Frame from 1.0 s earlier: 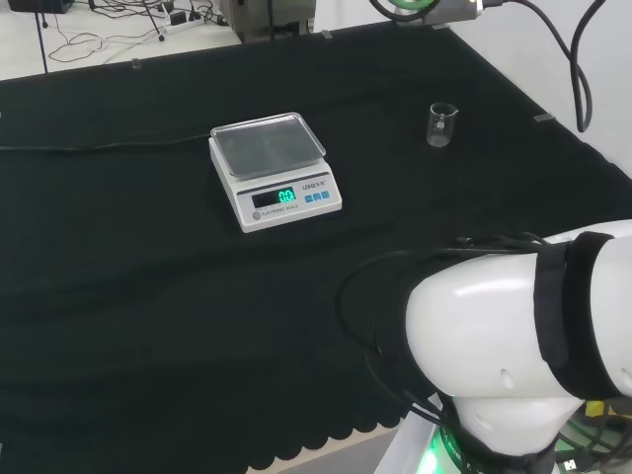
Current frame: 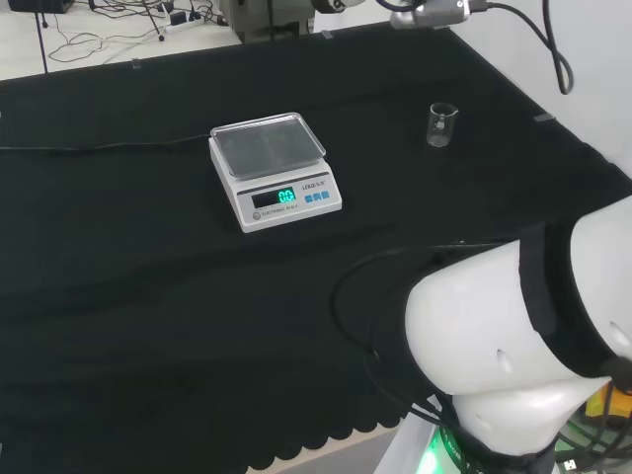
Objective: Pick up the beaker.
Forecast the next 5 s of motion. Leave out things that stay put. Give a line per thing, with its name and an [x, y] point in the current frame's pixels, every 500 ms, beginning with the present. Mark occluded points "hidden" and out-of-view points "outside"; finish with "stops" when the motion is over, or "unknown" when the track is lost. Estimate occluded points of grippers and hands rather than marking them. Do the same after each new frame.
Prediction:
robot's hand: outside outside [362, 21] [383, 38] [393, 50] [412, 64] [414, 64] [418, 75] [423, 86] [426, 98] [430, 103]

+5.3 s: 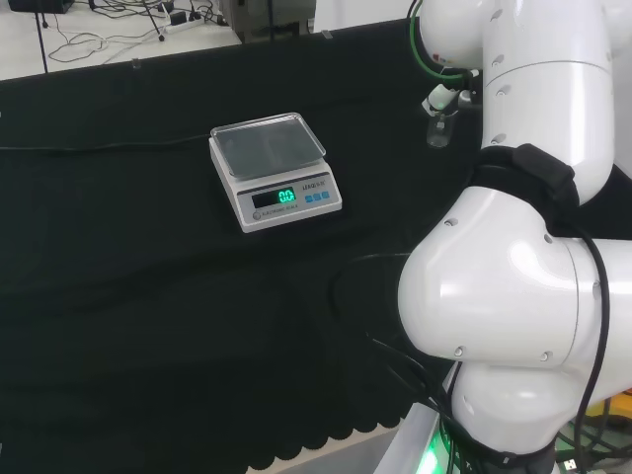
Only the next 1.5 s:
small glass beaker: [441, 124] [446, 126] [450, 128] [454, 129]
robot's hand: [433, 106] [436, 104] [447, 115] [444, 127]

